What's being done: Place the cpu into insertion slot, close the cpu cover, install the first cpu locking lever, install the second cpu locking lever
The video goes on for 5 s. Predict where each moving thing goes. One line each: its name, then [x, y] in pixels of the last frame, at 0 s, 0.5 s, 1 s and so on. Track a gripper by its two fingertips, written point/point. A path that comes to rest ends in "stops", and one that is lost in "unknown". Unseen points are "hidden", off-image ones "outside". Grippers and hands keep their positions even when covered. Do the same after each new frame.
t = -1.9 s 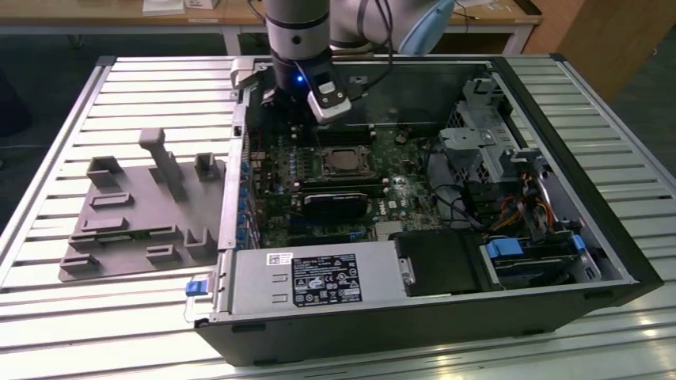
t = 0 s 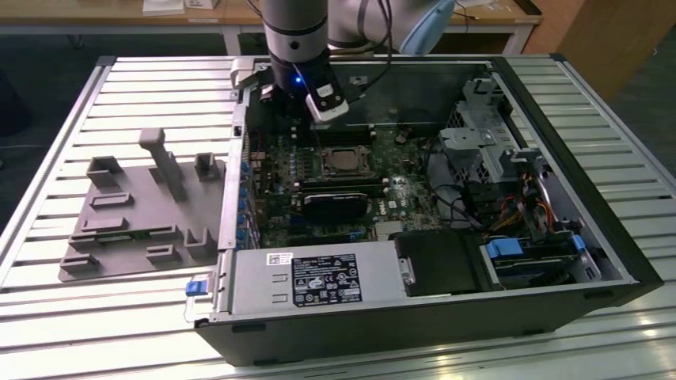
metal cpu locking lever: [317, 136] [319, 134] [322, 133] [333, 136] [339, 139] stops
gripper: [308, 133]/[308, 133] [313, 133]/[313, 133] [319, 133]/[319, 133] [326, 133]/[326, 133] [328, 133]/[328, 133] [331, 133]/[331, 133] [337, 134]/[337, 134] [343, 134]/[343, 134] [344, 135]/[344, 135] stops

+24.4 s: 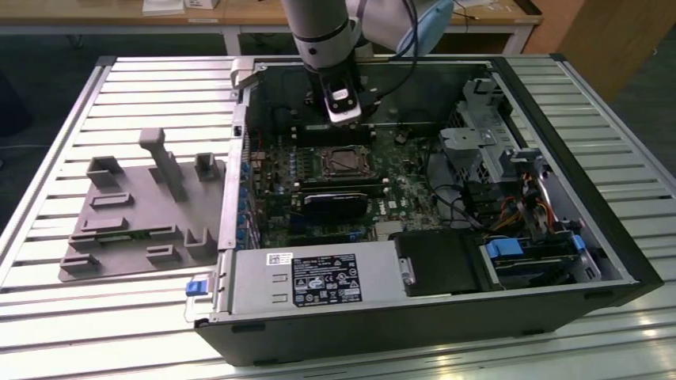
gripper: [350, 137]/[350, 137] [350, 139]/[350, 139] [350, 142]/[350, 142] [350, 144]/[350, 144] [349, 146]/[349, 146] [347, 148]/[347, 148] [347, 151]/[346, 150] [347, 153]/[347, 153] [348, 156]/[348, 156] stops

